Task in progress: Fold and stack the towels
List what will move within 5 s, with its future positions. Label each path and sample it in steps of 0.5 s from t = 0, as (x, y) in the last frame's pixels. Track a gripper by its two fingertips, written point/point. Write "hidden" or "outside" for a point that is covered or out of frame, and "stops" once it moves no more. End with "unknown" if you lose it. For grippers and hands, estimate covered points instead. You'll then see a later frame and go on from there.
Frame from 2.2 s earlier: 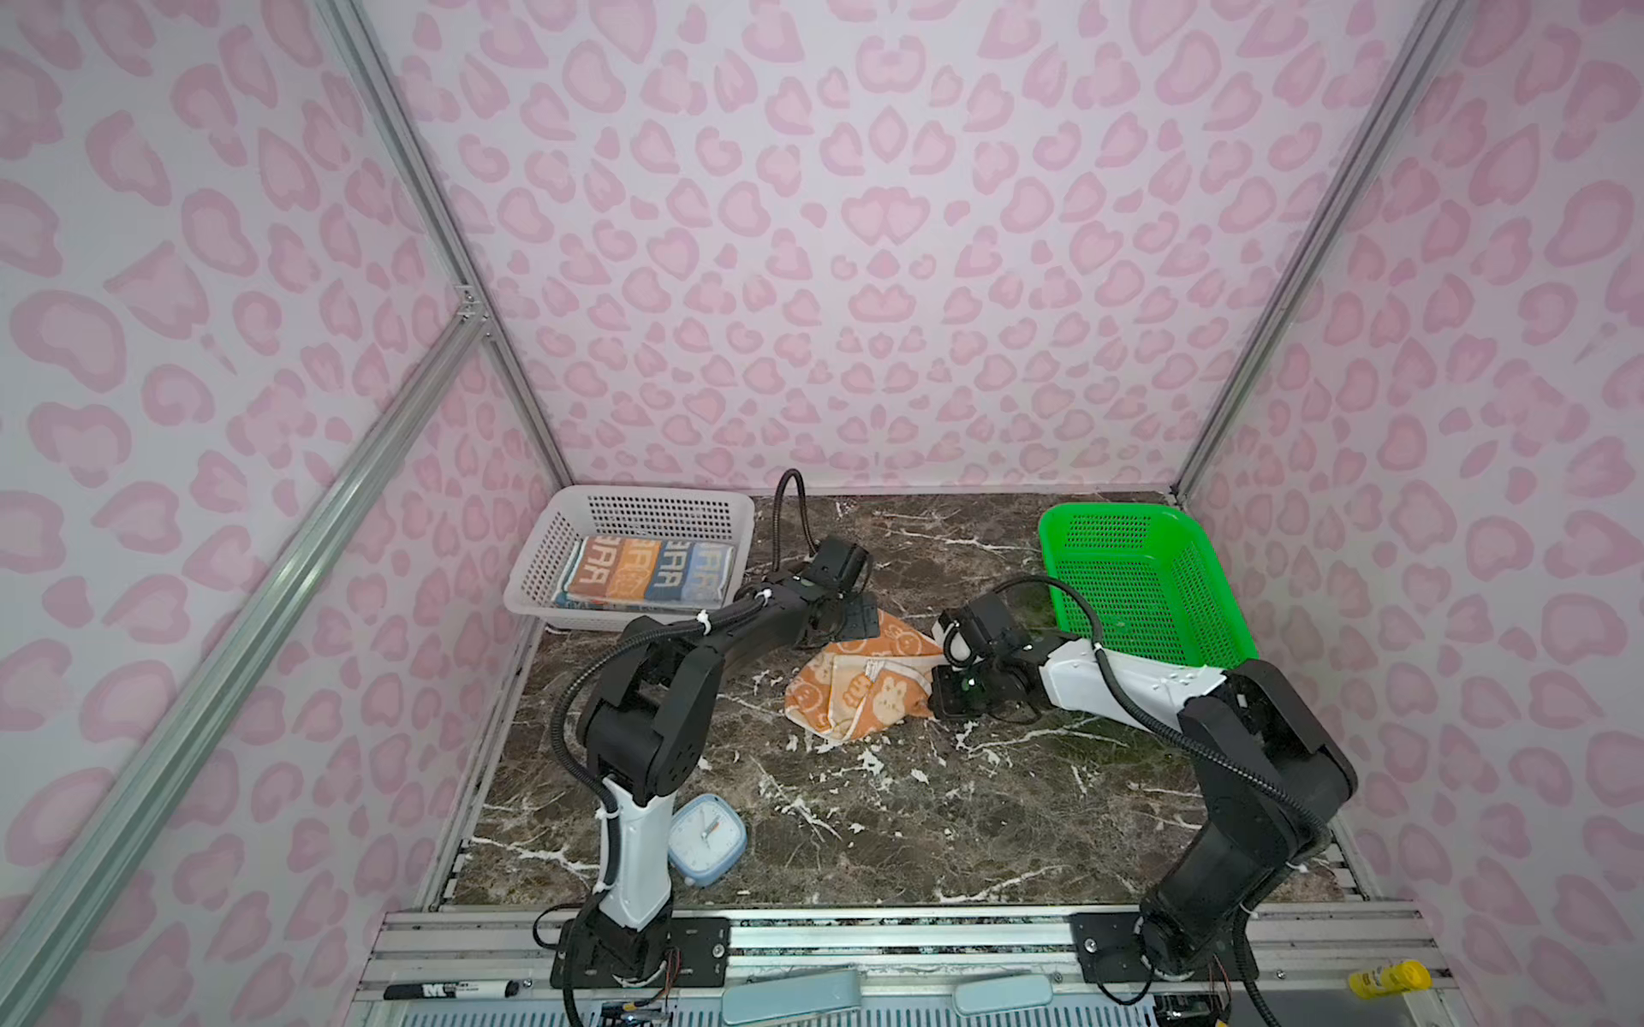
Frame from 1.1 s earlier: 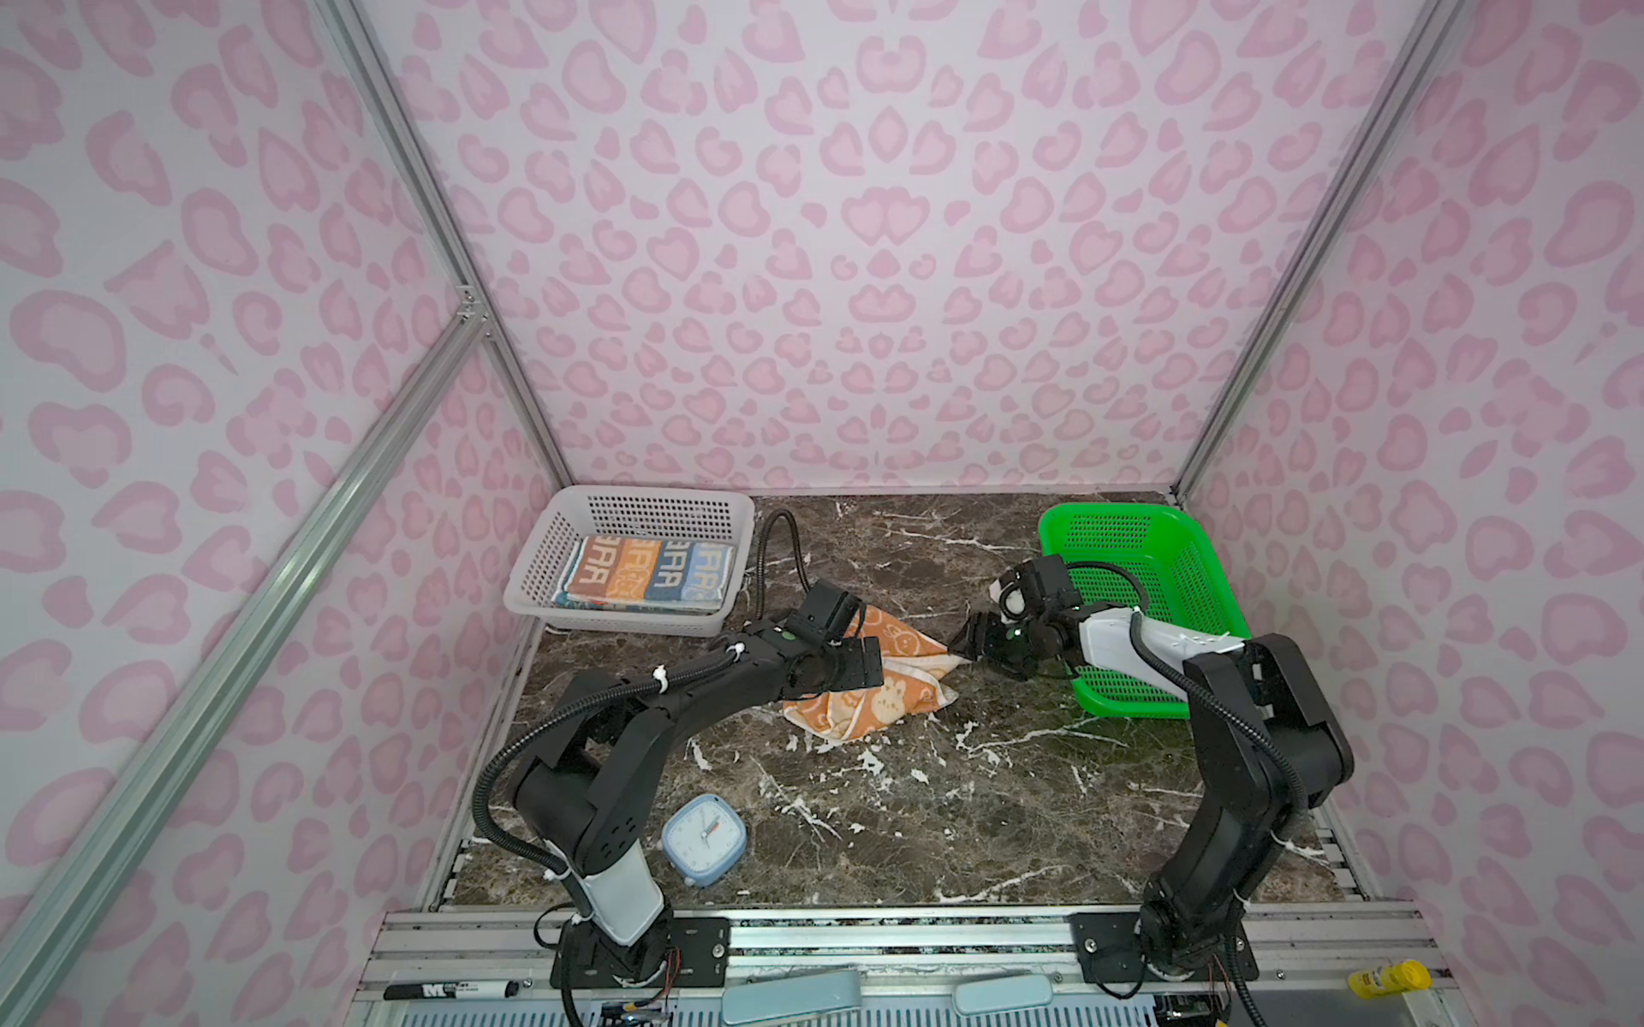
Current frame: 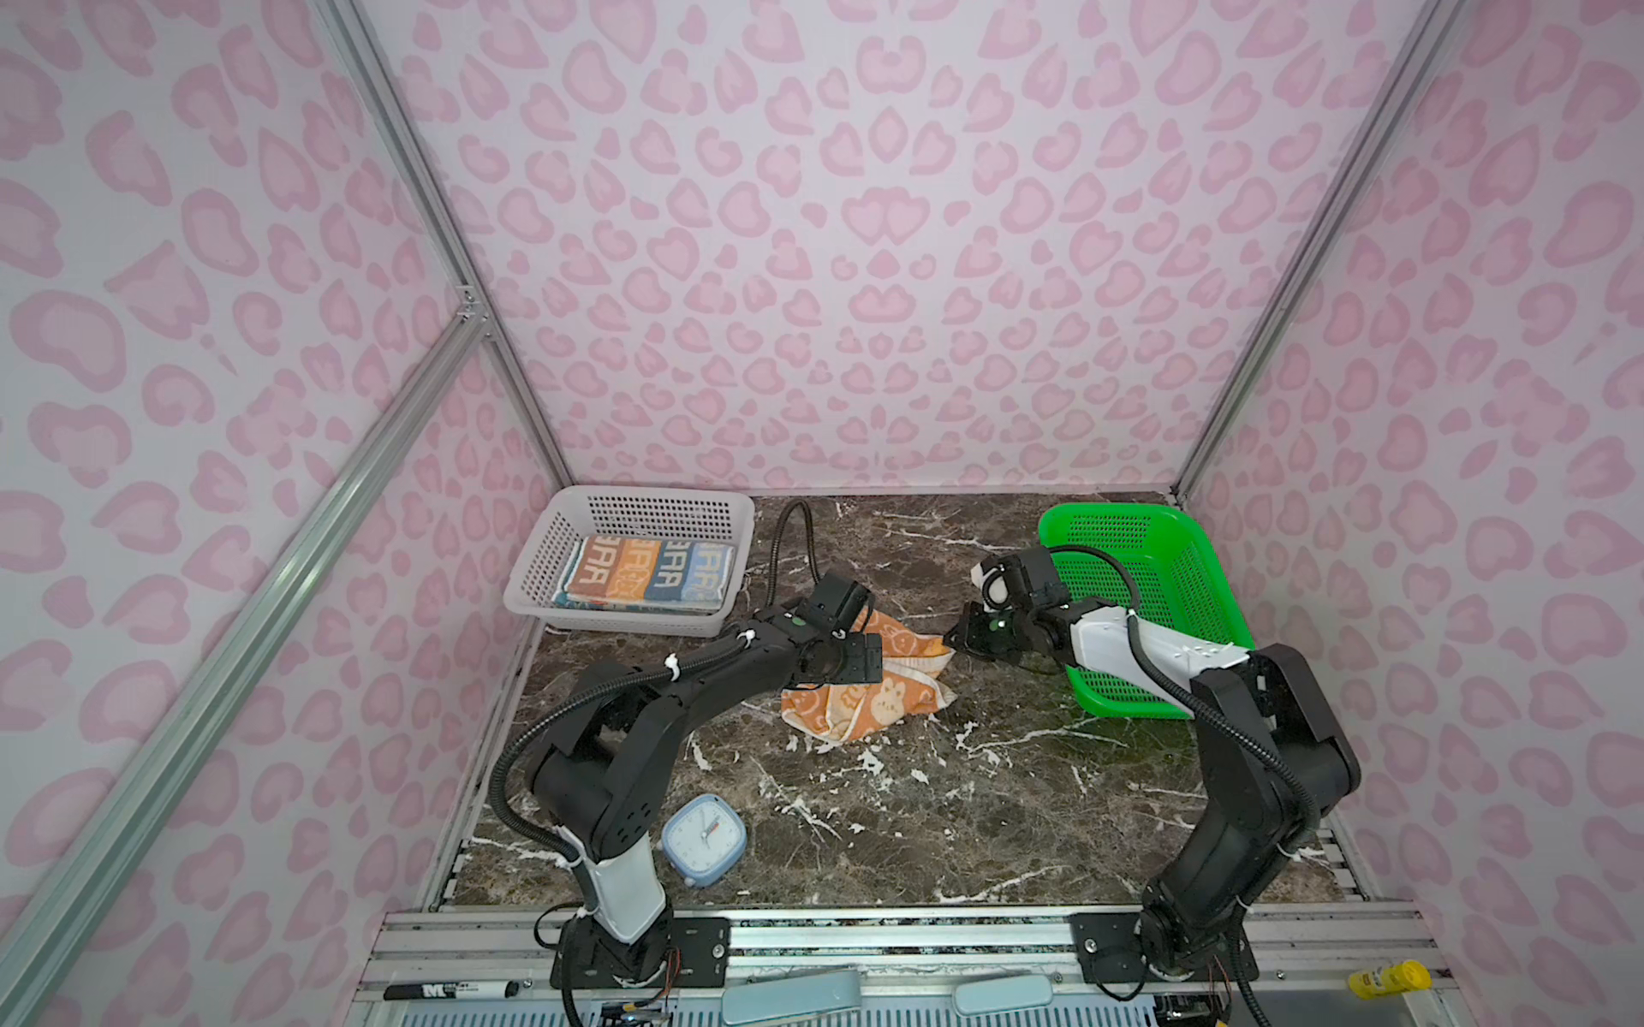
robot's left gripper: (815, 662)/(873, 659) (827, 666)/(868, 661) (845, 666)/(867, 663) (854, 663)/(857, 663) (847, 636)/(847, 636) (840, 616)/(840, 616) (843, 649)/(859, 648) (836, 640)/(861, 640) (843, 649)/(857, 649) (844, 655)/(858, 656) (857, 653)/(857, 653)

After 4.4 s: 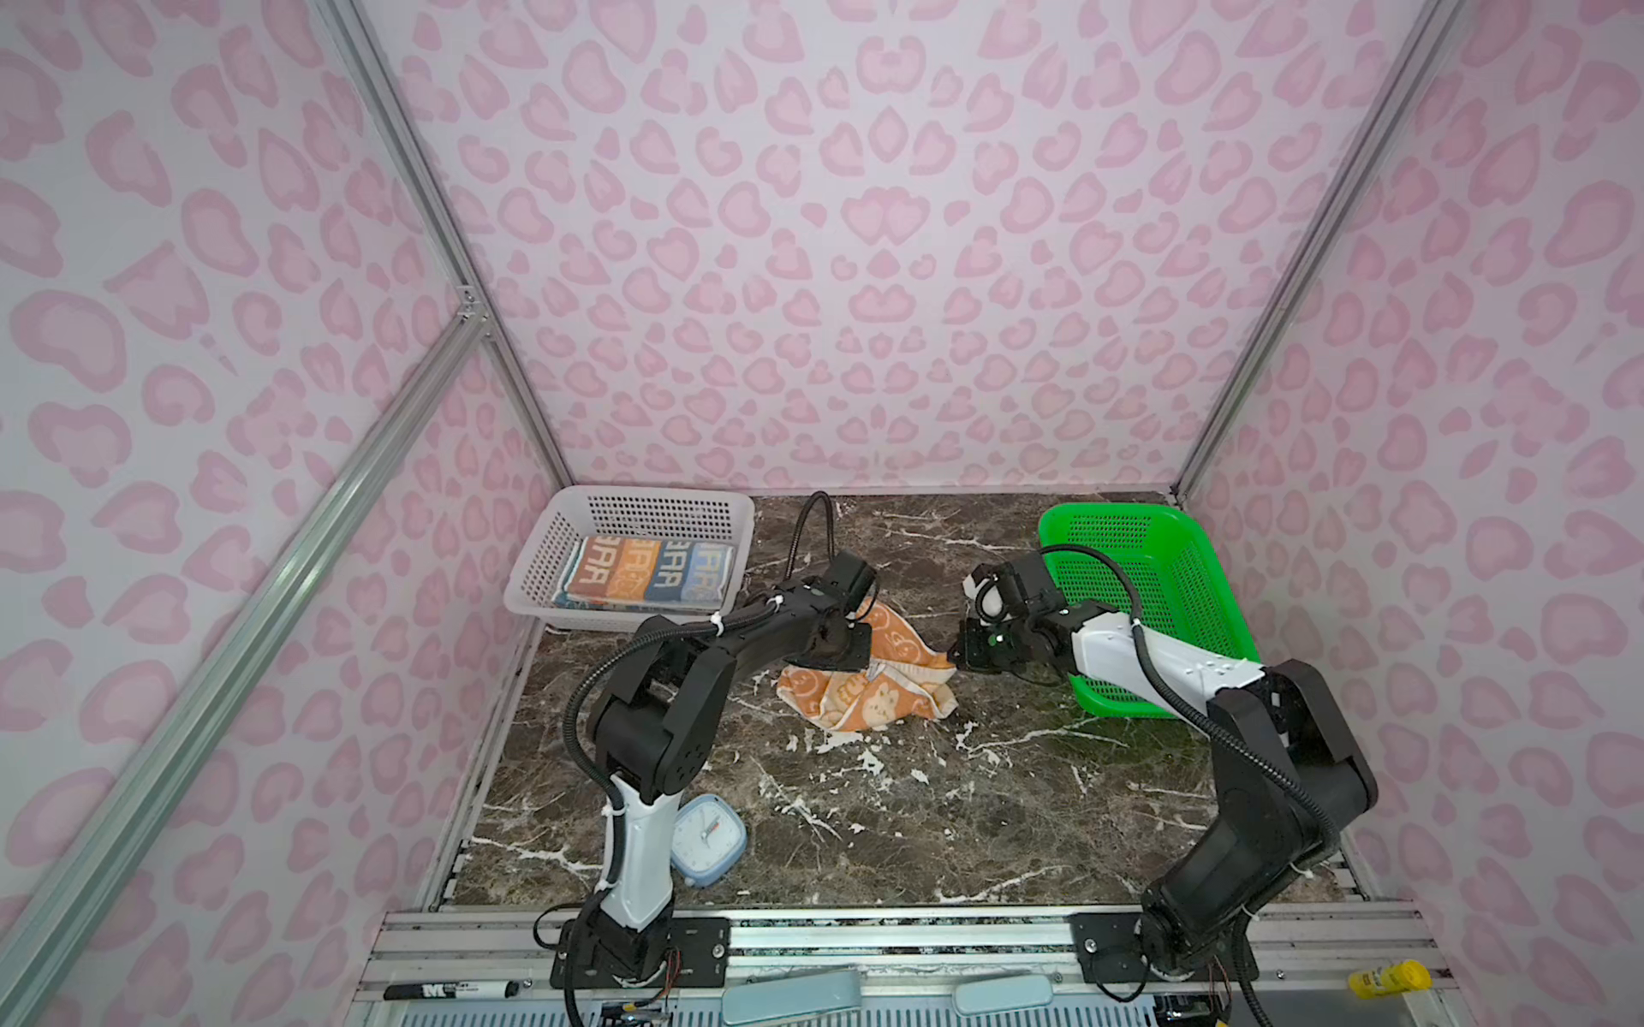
orange patterned towel: (868, 673) (870, 668) (872, 663) (876, 665) (880, 675) (881, 678) (881, 678) (886, 642) (894, 583) (909, 596) (876, 650)
robot's left gripper: (841, 654)/(857, 655) (855, 653)/(858, 653) (848, 636)/(849, 636) (846, 627)/(846, 627) (874, 657)/(882, 658) (866, 659)/(878, 659) (866, 663)/(867, 663) (845, 556)/(845, 556) (819, 471)/(819, 471) (794, 476)/(795, 476) (806, 486)/(807, 486)
robot's right gripper: (948, 656)/(950, 657) (950, 655)/(951, 656) (951, 648)/(952, 648) (953, 636)/(956, 637) (953, 641)/(956, 641) (953, 643)/(957, 643) (955, 644)/(958, 644) (973, 573)/(974, 573) (1010, 477)/(1012, 477) (1040, 466)/(1041, 465) (966, 502)/(968, 503)

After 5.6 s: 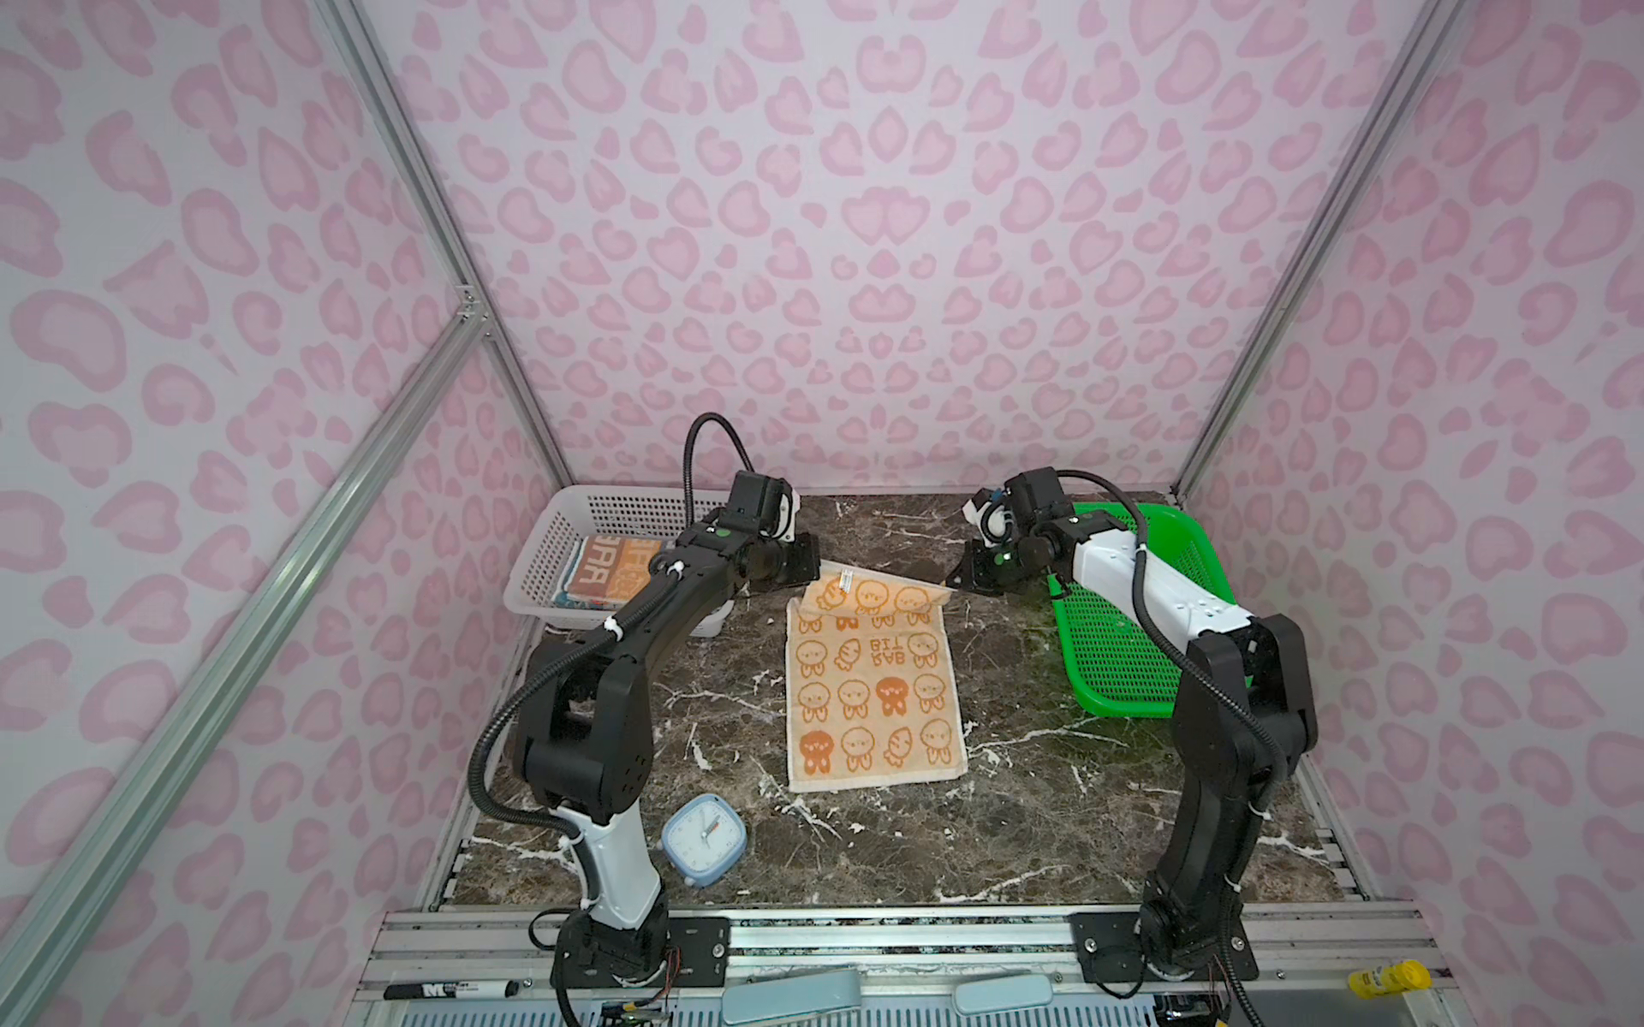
robot's left gripper: (811, 563)/(812, 563) (806, 672)/(807, 672) (806, 669)/(806, 669) (798, 627)/(798, 627) (803, 661)/(804, 661) (803, 669)/(804, 669) (806, 668)/(807, 668) (804, 669)/(804, 669) (804, 659)/(805, 659) (802, 699)/(802, 699) (817, 718)/(817, 718)
robot's right gripper: (953, 584)/(954, 584) (951, 685)/(953, 685) (940, 684)/(941, 684) (941, 653)/(949, 654) (942, 676)/(966, 679) (936, 666)/(962, 676) (931, 661)/(949, 671) (933, 666)/(939, 669) (939, 650)/(940, 651) (952, 686)/(953, 687) (953, 688)/(955, 689)

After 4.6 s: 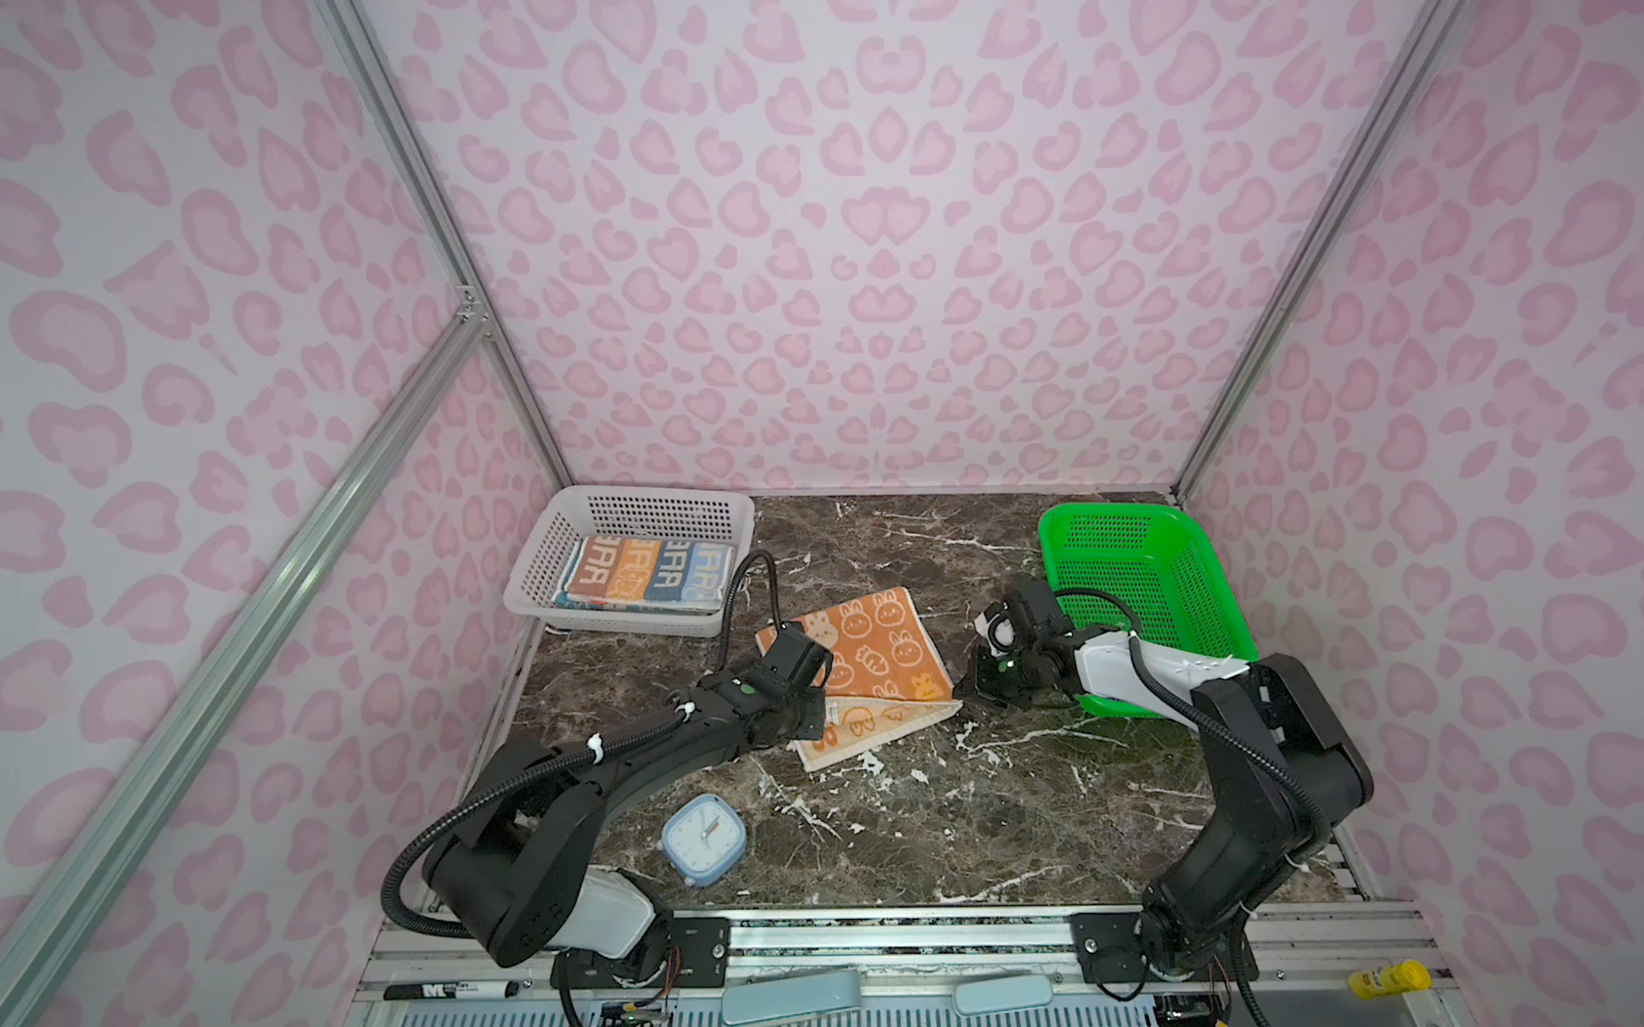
robot's left gripper: (804, 707)/(804, 707) (818, 718)/(820, 719) (817, 717)/(818, 717) (811, 731)/(827, 734) (785, 693)/(847, 697) (828, 725)/(883, 719) (819, 721)/(876, 719) (793, 632)/(852, 627) (830, 622)/(877, 600) (817, 628)/(866, 611) (819, 592)/(872, 588)
robot's right gripper: (953, 693)/(955, 694) (954, 688)/(956, 689) (960, 671)/(962, 671) (955, 694)/(961, 696) (936, 667)/(968, 677) (917, 685)/(950, 704) (924, 701)/(958, 716) (937, 617)/(974, 638) (899, 555)/(925, 587) (894, 574)/(920, 604) (918, 572)/(961, 579)

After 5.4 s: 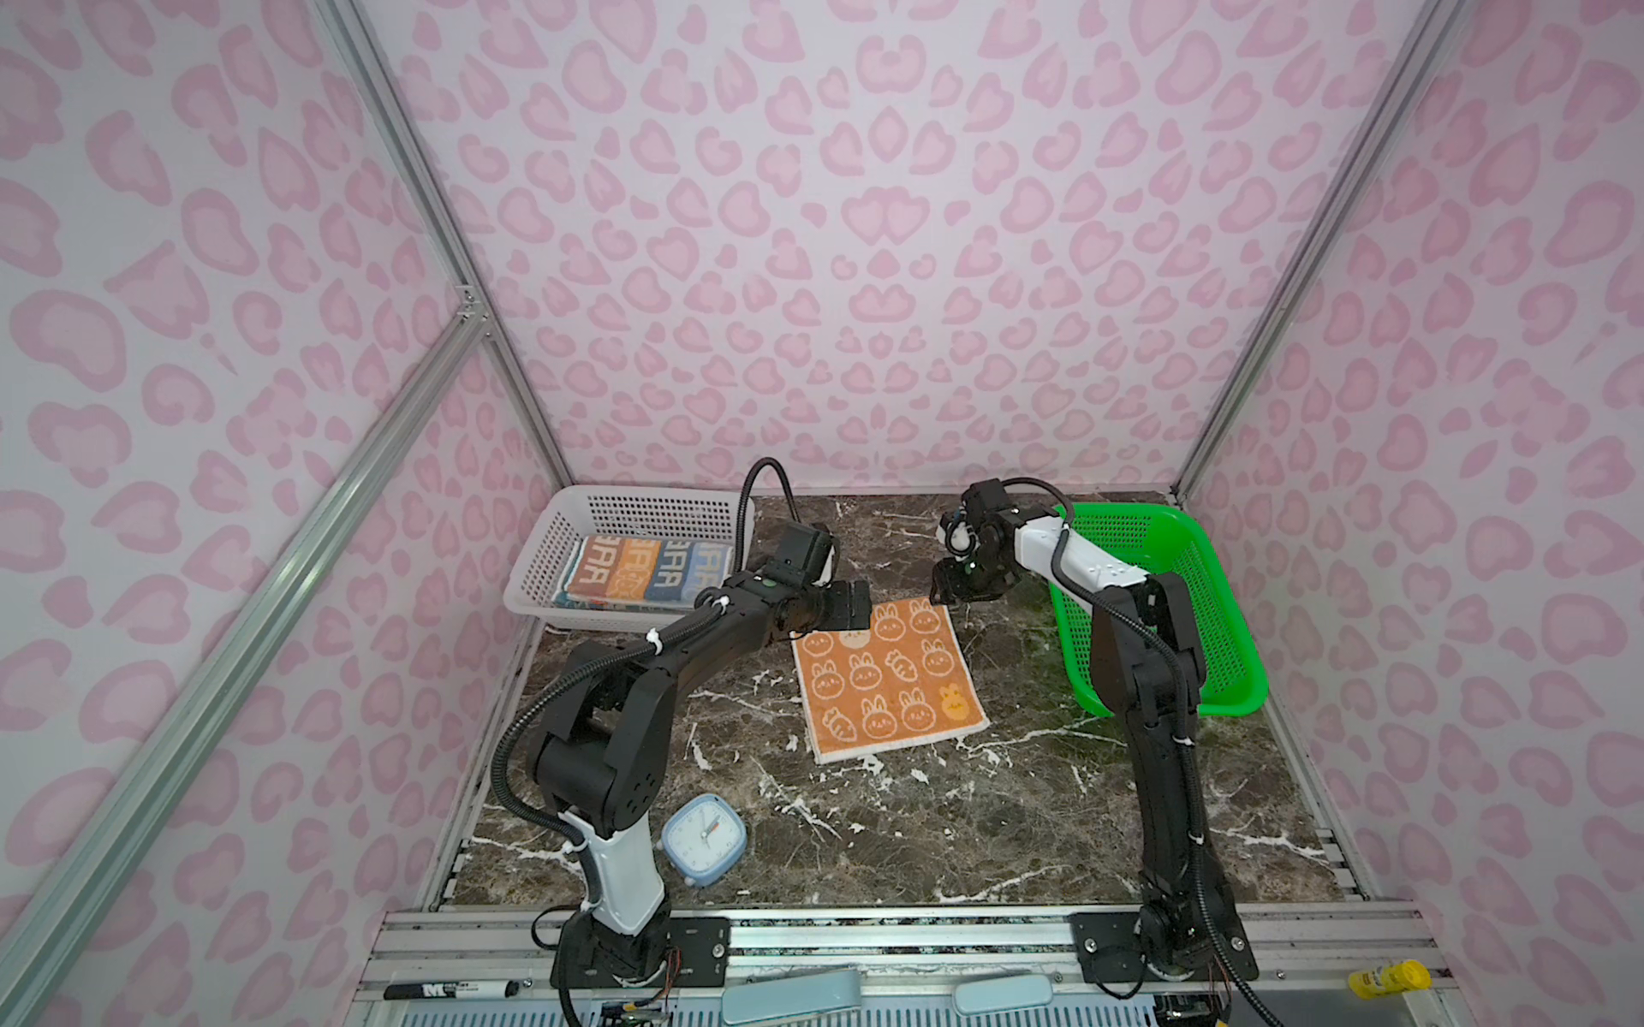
robot's left gripper: (816, 606)/(869, 604) (813, 611)/(867, 610) (792, 623)/(840, 619) (783, 626)/(816, 624) (797, 621)/(809, 621) (803, 622)/(803, 622) (804, 592)/(804, 592) (808, 635)/(808, 635) (810, 663)/(810, 663) (809, 694)/(809, 694) (808, 695)/(808, 695)
robot's right gripper: (931, 600)/(959, 598) (928, 601)/(945, 598) (934, 603)/(935, 603) (934, 604)/(935, 604) (934, 605)/(935, 605) (941, 595)/(942, 595) (954, 593)/(955, 593) (967, 642)/(968, 642) (970, 670)/(971, 670) (971, 695)/(972, 695) (975, 697)/(977, 697)

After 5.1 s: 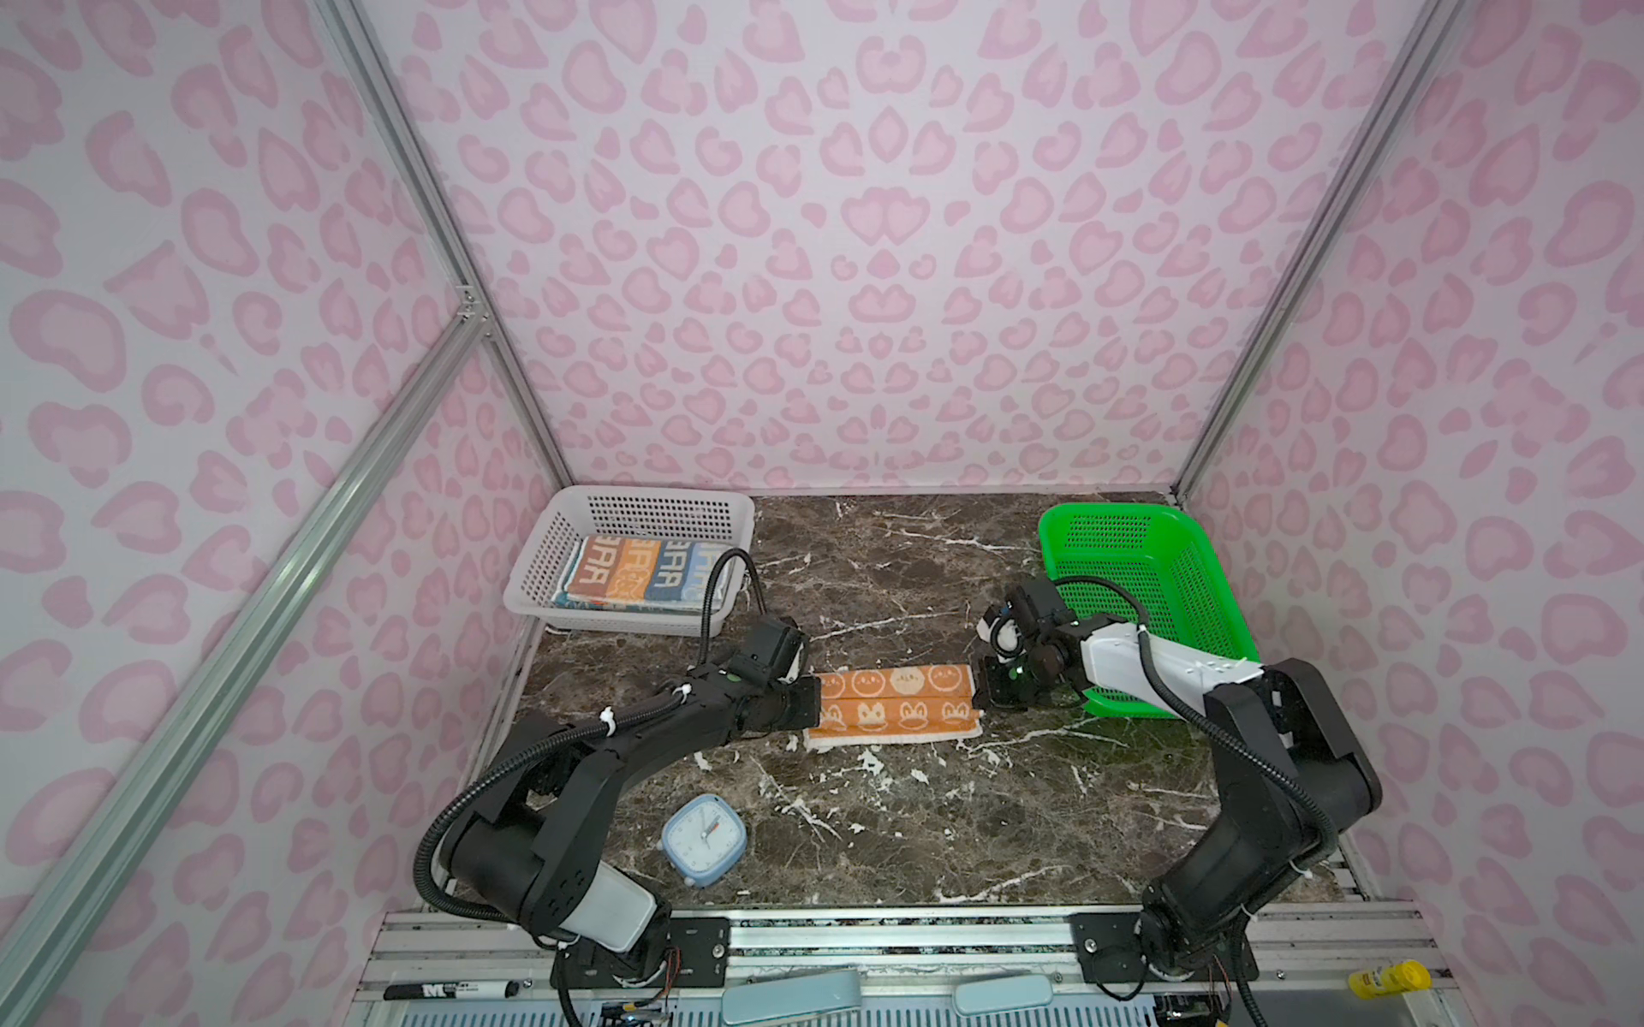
orange patterned towel: (891, 706) (894, 706) (894, 709) (894, 709) (894, 709) (894, 709) (880, 695) (845, 660) (810, 624) (768, 596) (719, 578)
robot's left gripper: (810, 703)/(810, 703) (800, 697)/(831, 696) (822, 706)/(875, 704) (805, 700)/(863, 699) (791, 710)/(848, 712) (818, 709)/(839, 711) (830, 705)/(831, 705) (815, 692)/(817, 692) (788, 623)/(790, 624) (728, 547)/(730, 548) (661, 547)/(662, 548)
robot's right gripper: (976, 704)/(977, 704) (959, 693)/(989, 695) (923, 701)/(964, 706) (933, 689)/(981, 695) (950, 706)/(1001, 714) (923, 701)/(970, 705) (919, 700)/(967, 705) (921, 702)/(969, 707) (910, 657)/(958, 662) (868, 595)/(914, 598) (819, 570)/(863, 568)

